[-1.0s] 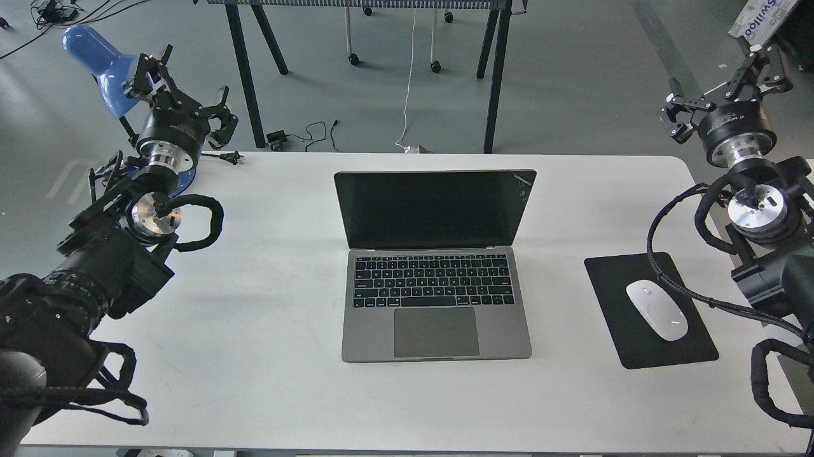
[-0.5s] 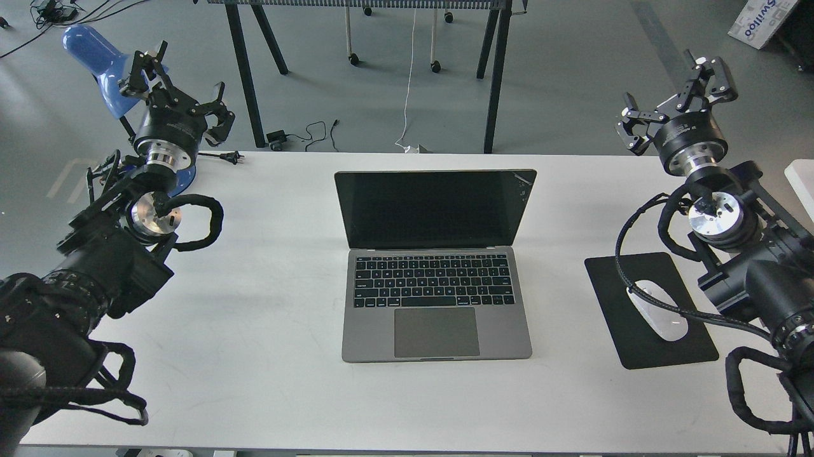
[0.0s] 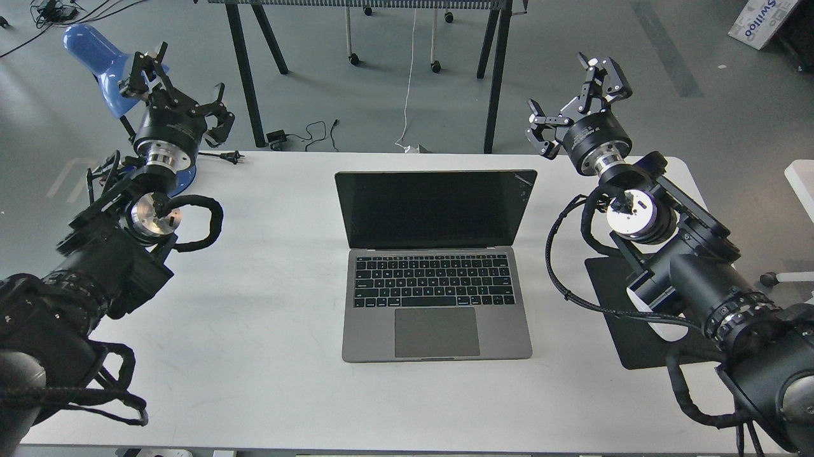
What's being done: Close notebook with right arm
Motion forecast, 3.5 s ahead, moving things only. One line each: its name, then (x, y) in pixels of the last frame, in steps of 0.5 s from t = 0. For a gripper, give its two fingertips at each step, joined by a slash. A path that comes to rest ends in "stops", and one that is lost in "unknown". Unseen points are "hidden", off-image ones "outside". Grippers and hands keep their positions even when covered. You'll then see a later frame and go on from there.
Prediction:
grey laptop: (435, 265) (435, 274) (435, 288) (435, 298) (435, 305) stops
robot's right gripper: (575, 53)/(530, 96) (512, 81)/(474, 127) (526, 132)/(493, 181) (491, 212)/(469, 260) (480, 252)/(468, 299) (483, 257)/(471, 302) (571, 121)/(535, 168) (734, 28)/(665, 66)

